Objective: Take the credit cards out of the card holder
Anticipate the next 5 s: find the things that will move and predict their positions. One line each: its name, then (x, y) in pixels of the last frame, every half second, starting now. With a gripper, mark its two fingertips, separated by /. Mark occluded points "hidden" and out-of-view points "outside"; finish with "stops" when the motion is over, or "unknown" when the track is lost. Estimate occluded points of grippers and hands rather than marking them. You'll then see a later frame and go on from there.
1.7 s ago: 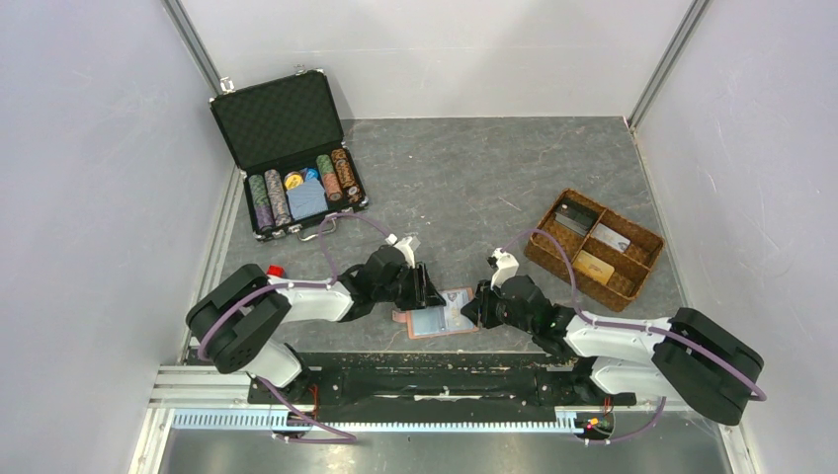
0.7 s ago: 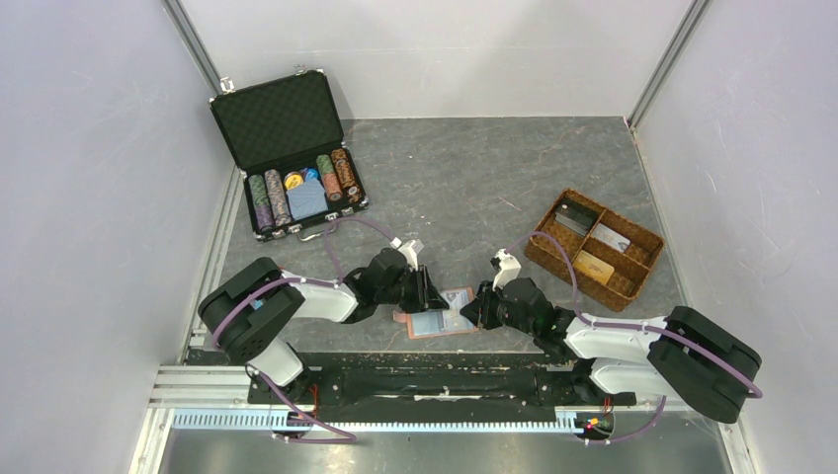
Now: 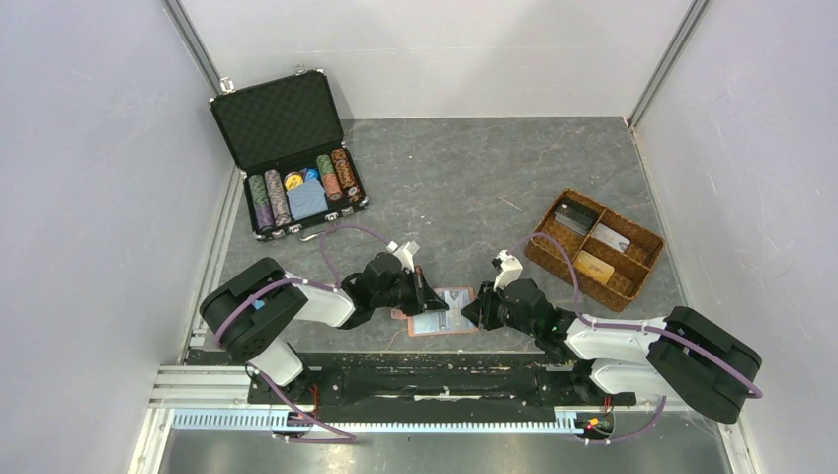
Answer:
white credit card: (456, 309) (451, 309) (444, 308) (433, 302) (433, 305) (436, 312) (437, 317) (440, 310) (469, 269) (537, 230) (583, 227)
robot's left gripper: (448, 306)/(448, 306) (443, 306)/(443, 306) (435, 302)/(435, 302) (424, 297)/(424, 297) (425, 298)/(425, 298) (426, 310)/(426, 310) (429, 311)/(429, 311) (425, 308)/(430, 311) (408, 281)/(431, 292) (373, 269)/(406, 277) (368, 267)/(401, 274)
robot's right gripper: (462, 311)/(466, 310) (463, 311)/(467, 310) (464, 310)/(468, 309) (465, 311)/(471, 309) (447, 297)/(454, 287) (452, 307)/(458, 293) (447, 310)/(449, 304) (448, 302)/(448, 302) (472, 267)/(472, 267) (545, 226)/(545, 226) (587, 227)/(587, 227)

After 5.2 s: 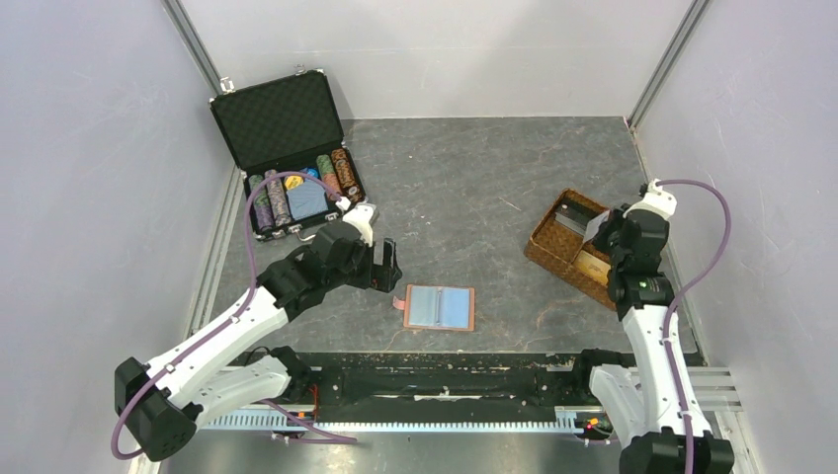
white credit card: (596, 227) hidden (605, 215) (606, 205) (624, 199) (630, 212) (627, 223) (618, 231) (612, 235) stops
robot's left gripper: (366, 265)/(399, 273) (359, 263)/(393, 271) (358, 259)/(392, 267) (349, 253)/(384, 261) (343, 261)/(376, 261) (339, 261)/(374, 263) (348, 256)/(382, 262) (350, 252)/(385, 259) stops
robot's right gripper: (604, 225)/(604, 225) (631, 212)/(631, 212) (624, 212)/(624, 212) (611, 208)/(611, 208) (643, 187)/(643, 187) (642, 220)/(642, 220) (632, 226)/(632, 226) (628, 229)/(628, 229) (621, 237)/(621, 237) (621, 235)/(621, 236) (620, 228)/(622, 230)

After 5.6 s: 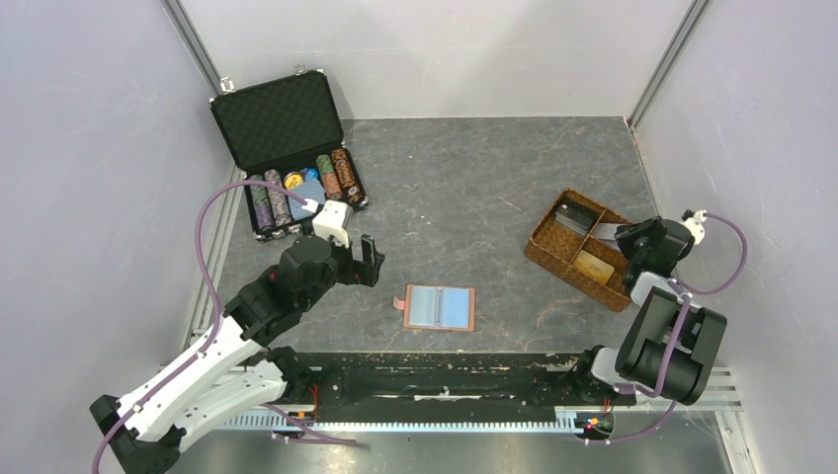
robot's left gripper: (345, 246)/(381, 254) (344, 245)/(380, 253) (343, 245)/(380, 253) (343, 245)/(380, 253) (343, 245)/(380, 253) (342, 246)/(379, 254) (341, 251)/(378, 254) (344, 271)/(379, 274) (362, 286)/(393, 291) (378, 295)/(403, 298) (389, 304)/(402, 305)
robot's right gripper: (622, 228)/(626, 234) (622, 233)/(627, 240) (618, 235)/(626, 246) (620, 233)/(631, 247) (620, 235)/(632, 250) (620, 224)/(634, 238) (582, 184)/(599, 193) (517, 232)/(534, 234) (468, 273)/(484, 270) (452, 288)/(467, 283) (455, 293)/(470, 289)

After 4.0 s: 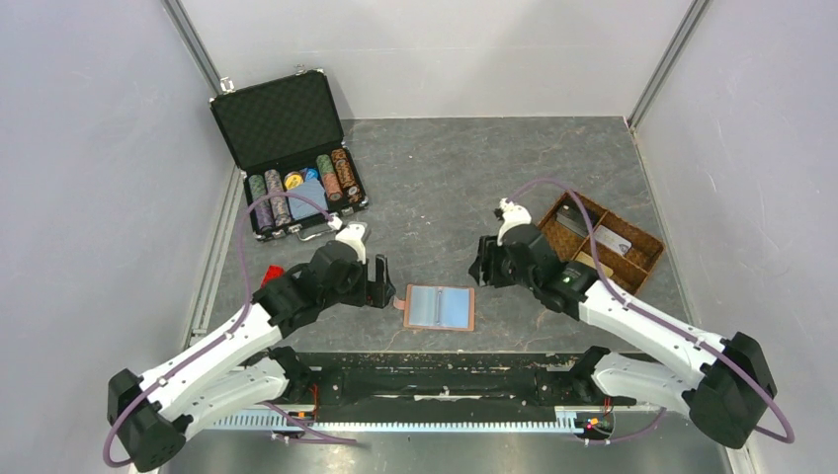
robot's left gripper: (361, 284)/(393, 289) (376, 294)/(403, 297) (387, 303)/(403, 305) (404, 300)/(404, 300) (403, 307)/(403, 307) (403, 306)/(403, 306) (399, 309)/(399, 309) stops
robot's right gripper: (471, 270)/(487, 267) (452, 287)/(467, 282) (456, 293)/(471, 289) (437, 305)/(455, 300) (418, 310)/(440, 303) (418, 314)/(437, 309) (439, 306)/(458, 301) (431, 298)/(454, 291) (410, 314)/(431, 305) (413, 316)/(431, 309) (434, 310)/(451, 305)

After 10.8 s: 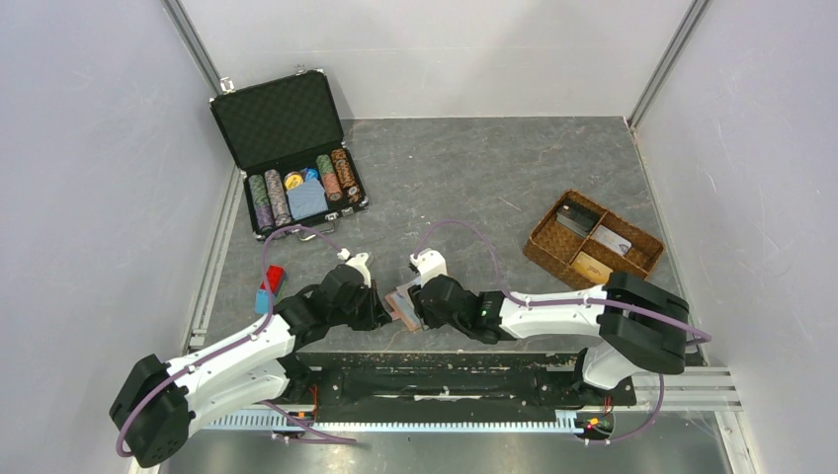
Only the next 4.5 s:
robot's left gripper: (389, 318)/(389, 318) (389, 318)/(389, 318) (373, 318)/(380, 317) (382, 303)/(394, 302) (402, 301)/(415, 301) (407, 303)/(419, 302) (411, 307)/(422, 307) (416, 310)/(427, 310) (418, 314)/(428, 313) (423, 312)/(427, 312)
robot's right gripper: (417, 309)/(429, 301) (440, 288)/(456, 281) (443, 282)/(459, 274) (441, 293)/(447, 290) (447, 317)/(451, 316) (449, 314)/(455, 312) (444, 312)/(447, 312) stops

